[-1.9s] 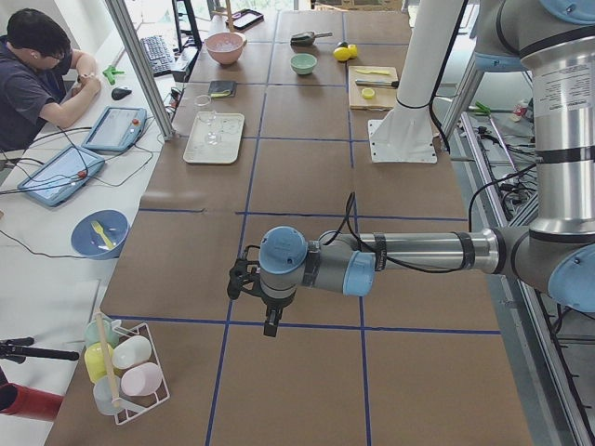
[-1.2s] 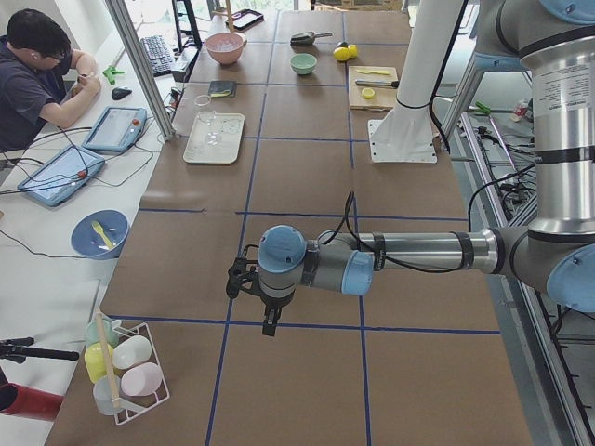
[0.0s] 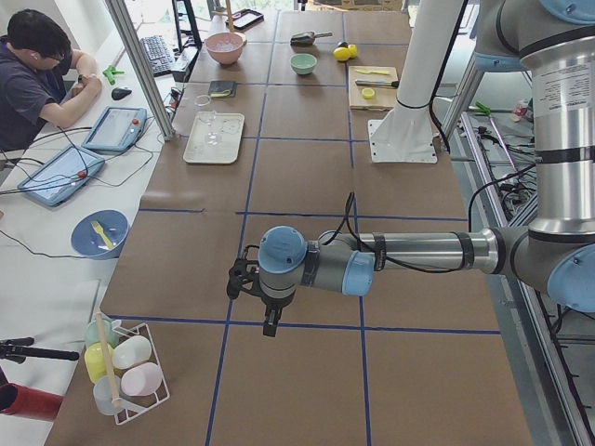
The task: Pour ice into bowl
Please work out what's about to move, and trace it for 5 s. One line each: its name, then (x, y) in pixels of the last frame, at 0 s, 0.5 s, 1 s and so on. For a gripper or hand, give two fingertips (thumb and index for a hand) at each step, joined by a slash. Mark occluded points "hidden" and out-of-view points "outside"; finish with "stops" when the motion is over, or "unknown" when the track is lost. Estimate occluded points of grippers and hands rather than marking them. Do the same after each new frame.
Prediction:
green bowl: (303, 64) (303, 64) (303, 64) (303, 64) (303, 64) (300, 69) (295, 76) (291, 87) (293, 119) (295, 130) (297, 134)
robot's right gripper: (304, 14)/(301, 6) (301, 25)/(297, 18) (304, 52)/(301, 44) (305, 58)/(303, 51) (304, 61)/(303, 56) (304, 60)/(304, 59) (298, 61)/(298, 61) (293, 83)/(293, 83) (292, 115)/(293, 115) (298, 126)/(298, 125) (296, 126)/(297, 123)

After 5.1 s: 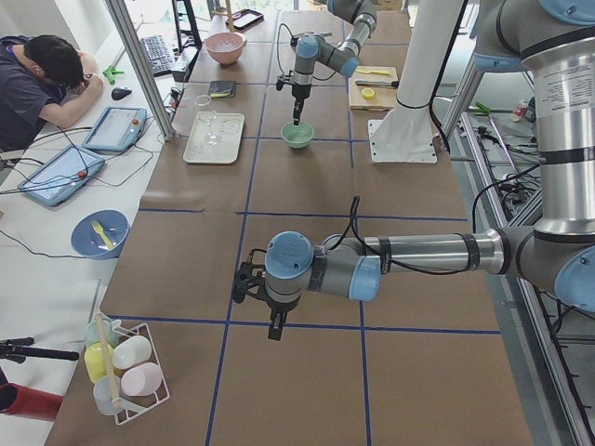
hand on the left: (82, 76)/(88, 79) (82, 76)/(88, 79) (82, 76)/(88, 79) (82, 76)/(88, 79) (82, 76)/(88, 79) (82, 76)/(88, 79) (80, 76)/(86, 80) (74, 77)/(76, 83) (68, 78)/(65, 86) (57, 88)/(57, 96) (46, 98)/(49, 106)
hand on the right: (86, 80)/(92, 75) (86, 80)/(92, 75) (86, 80)/(92, 75) (86, 80)/(92, 75) (86, 80)/(92, 75) (86, 80)/(92, 75) (85, 79)/(92, 75) (84, 77)/(91, 76) (83, 74)/(90, 77) (64, 86)/(69, 92) (44, 100)/(45, 108)
robot's left gripper: (276, 331)/(284, 297) (276, 332)/(284, 298) (272, 327)/(280, 294) (256, 309)/(268, 277) (223, 274)/(243, 247) (212, 246)/(234, 222) (232, 240)/(250, 218) (249, 243)/(263, 221) (261, 248)/(273, 225) (271, 249)/(278, 226) (280, 254)/(285, 231)
robot's right gripper: (294, 125)/(295, 121) (274, 87)/(277, 78) (274, 38)/(271, 29) (295, 16)/(293, 7) (305, 6)/outside stops

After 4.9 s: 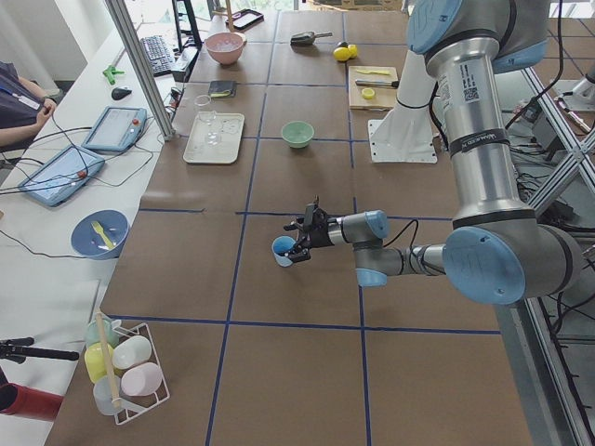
light blue cup: (284, 251) (284, 251) (284, 251) (284, 251) (284, 251) (284, 251) (284, 251) (284, 251) (282, 251) (279, 228) (276, 206)
robot's left gripper: (279, 253)/(284, 230) (282, 258)/(287, 235) (285, 259)/(289, 236) (286, 261)/(290, 238) (285, 264)/(289, 243) (284, 267)/(288, 245) (283, 268)/(287, 247) (280, 269)/(284, 247) (278, 265)/(280, 247) (276, 255)/(280, 240) (266, 230)/(275, 219)

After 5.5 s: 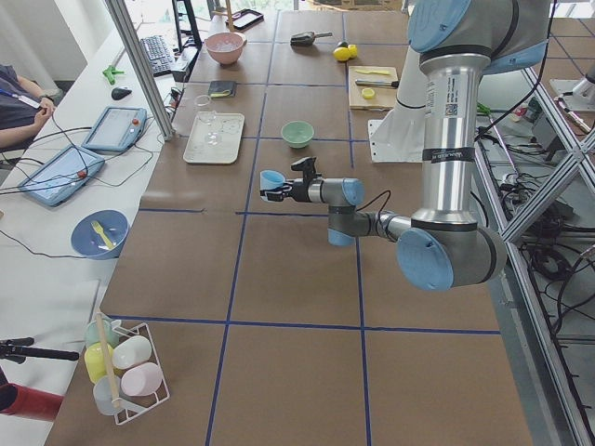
light blue cup: (272, 185) (271, 160) (269, 136) (273, 131) (279, 130) (282, 131) (283, 130) (285, 127) (285, 124) (284, 120) (283, 116)
robot's left gripper: (262, 194)/(272, 188) (257, 164)/(267, 162) (258, 140)/(268, 142) (267, 125)/(278, 132) (274, 124)/(283, 134) (274, 127)/(281, 140) (279, 121)/(283, 136) (280, 119)/(282, 135) (280, 119)/(282, 135) (280, 119)/(282, 135) (277, 109)/(280, 124)

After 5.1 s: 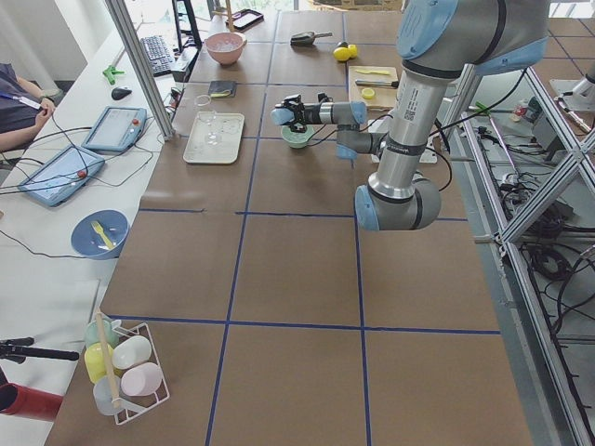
light blue cup: (283, 115) (282, 121) (281, 128) (279, 158) (277, 189) (276, 220) (275, 243) (274, 245) (273, 247) stops
robot's left gripper: (276, 108)/(280, 123) (271, 109)/(279, 119) (271, 132)/(281, 133) (271, 166)/(281, 159) (268, 209)/(275, 197) (271, 246)/(277, 230) (269, 257)/(274, 241) (268, 263)/(272, 247) stops

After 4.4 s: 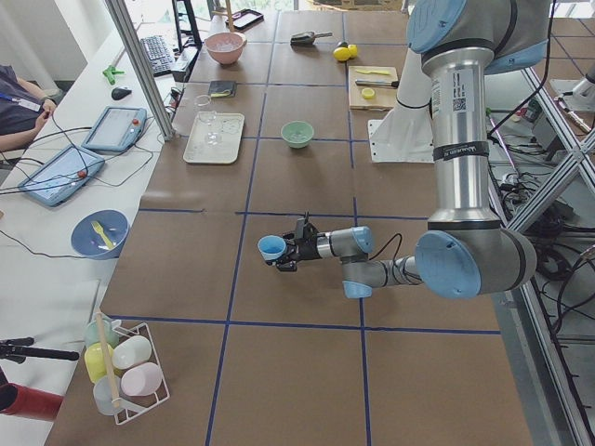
robot's left gripper: (267, 262)/(271, 246) (270, 262)/(274, 246) (273, 263)/(277, 244) (270, 260)/(275, 237) (267, 253)/(272, 229) (257, 250)/(268, 230) (231, 252)/(248, 237) (204, 269)/(224, 252) (228, 307)/(240, 280) (249, 331)/(257, 296) (254, 336)/(262, 301)
robot's right gripper: outside outside outside outside outside outside outside outside outside outside (297, 10)/(293, 5)

